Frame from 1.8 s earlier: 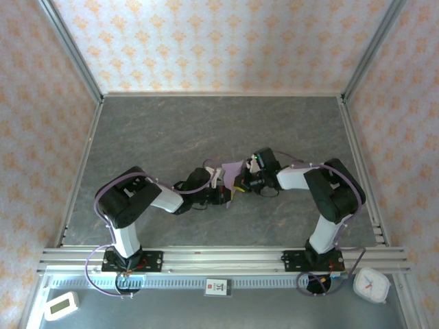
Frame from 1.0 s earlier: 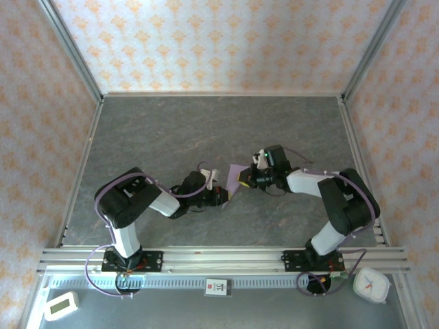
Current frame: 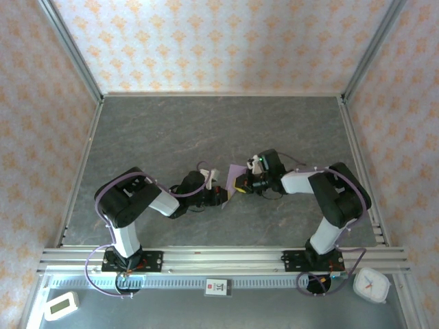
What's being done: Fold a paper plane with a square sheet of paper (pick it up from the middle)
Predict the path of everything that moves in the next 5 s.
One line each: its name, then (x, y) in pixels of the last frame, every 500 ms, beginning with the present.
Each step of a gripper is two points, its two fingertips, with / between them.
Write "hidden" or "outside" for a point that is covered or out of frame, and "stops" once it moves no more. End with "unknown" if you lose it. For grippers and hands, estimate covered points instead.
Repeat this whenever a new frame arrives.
robot's left gripper: (230, 196)/(230, 195) (229, 196)/(230, 196) (229, 196)/(230, 196) (228, 196)/(228, 196) (228, 195)/(228, 195) (228, 195)/(228, 195) (228, 195)/(228, 195) (227, 195)/(228, 195) (219, 194)/(224, 194) (229, 179)/(230, 179) (233, 189)/(233, 189)
robot's right gripper: (233, 186)/(234, 186) (232, 183)/(232, 183) (232, 182)/(232, 182) (236, 171)/(236, 171) (237, 179)/(237, 179) (233, 178)/(234, 179) stops

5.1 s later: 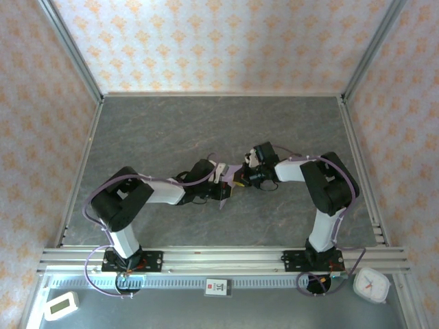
purple folded paper: (228, 180) (228, 180) (228, 180) (228, 180) (228, 180) (227, 180) (225, 180) (220, 178) (221, 174) (224, 171) (225, 181)
robot's left gripper: (232, 192)/(232, 192) (230, 196)/(230, 196) (229, 200)/(229, 200) (227, 208)/(227, 208) (226, 209)/(226, 209) (226, 210)/(226, 210) (225, 210)/(225, 210) (225, 210)/(225, 210) (225, 210)/(225, 211) (218, 201)/(218, 201) (230, 195)/(230, 195)
robot's right gripper: (233, 182)/(233, 182) (233, 182)/(233, 182) (233, 182)/(233, 182) (233, 182)/(233, 182) (231, 179)/(232, 180) (236, 187)/(237, 188) (228, 191)/(228, 191) (222, 183)/(223, 183) (222, 166)/(223, 166) (225, 167)/(226, 168) (226, 182)/(226, 183)

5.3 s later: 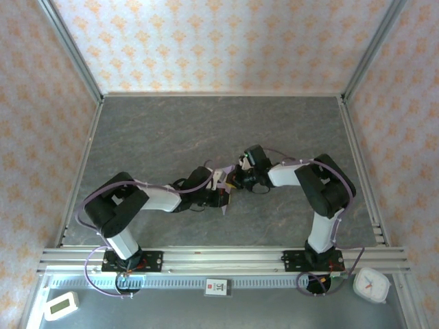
purple folded paper: (224, 185) (224, 185) (224, 185) (222, 184) (222, 176) (223, 179) (224, 181) (226, 183) (227, 182) (227, 188) (227, 191)
robot's left gripper: (230, 199)/(230, 199) (229, 201)/(229, 201) (229, 201)/(229, 201) (229, 202)/(229, 202) (229, 202)/(229, 202) (227, 200)/(227, 200) (231, 180)/(232, 180) (230, 187)/(230, 187) (231, 187)/(231, 187) (232, 190)/(232, 190) (224, 165)/(232, 163)
robot's right gripper: (226, 183)/(226, 183) (229, 165)/(229, 165) (228, 183)/(228, 183) (226, 173)/(226, 173) (226, 162)/(227, 162) (230, 161)/(231, 161) (231, 172)/(231, 173) (226, 169)/(227, 170) (223, 163)/(228, 166) (247, 140)/(251, 144) (255, 160)/(260, 165)

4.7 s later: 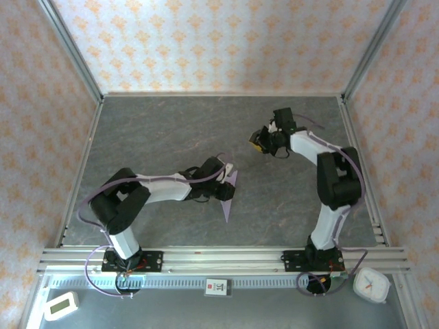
robot's left gripper: (229, 190)/(233, 192) (220, 174)/(228, 171) (217, 178)/(225, 174) (212, 175)/(221, 171) (212, 179)/(221, 174) (216, 178)/(224, 174) (231, 174)/(235, 171) (233, 177)/(238, 174) (229, 181)/(232, 180) (233, 164)/(233, 164) (224, 172)/(224, 172)
robot's right gripper: (250, 142)/(255, 146) (257, 171)/(264, 176) (253, 186)/(254, 186) (239, 179)/(239, 179) (235, 183)/(235, 183) (234, 184)/(235, 184) (234, 184)/(235, 185) (235, 184)/(235, 185) (235, 185)/(235, 185) (244, 179)/(244, 179) (252, 184)/(252, 184)

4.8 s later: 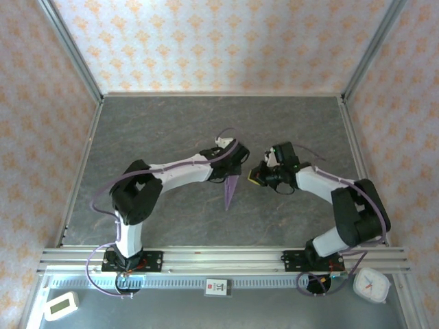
purple folded paper: (230, 182) (232, 189) (234, 196) (235, 198) (237, 193) (232, 185) (225, 178) (226, 178) (228, 180) stops
robot's left gripper: (230, 165)/(230, 165) (226, 176)/(226, 176) (226, 183)/(232, 184) (233, 190)/(239, 190) (240, 197)/(240, 197) (235, 159)/(236, 159) (226, 169)/(229, 170) (221, 176)/(230, 176) (225, 183)/(235, 184) (225, 182)/(237, 184) (226, 177)/(240, 180)
robot's right gripper: (249, 178)/(250, 178) (253, 190)/(254, 190) (251, 193)/(251, 193) (249, 193)/(249, 193) (247, 192)/(247, 193) (242, 180)/(246, 183) (242, 181)/(248, 186) (243, 183)/(248, 187) (244, 184)/(249, 189) (258, 176)/(265, 183) (258, 177)/(265, 183)

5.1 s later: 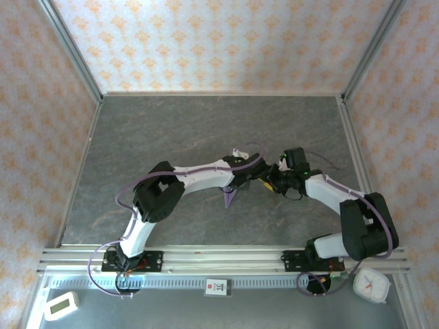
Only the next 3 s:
robot's left gripper: (227, 177)/(241, 180) (229, 175)/(243, 177) (231, 168)/(247, 171) (202, 120)/(227, 117) (127, 139)/(153, 127) (115, 165)/(138, 155) (120, 155)/(144, 149)
robot's right gripper: (258, 177)/(265, 183) (257, 177)/(264, 184) (257, 176)/(264, 183) (272, 138)/(289, 152) (311, 140)/(333, 154) (312, 156)/(333, 168) (304, 148)/(326, 156)

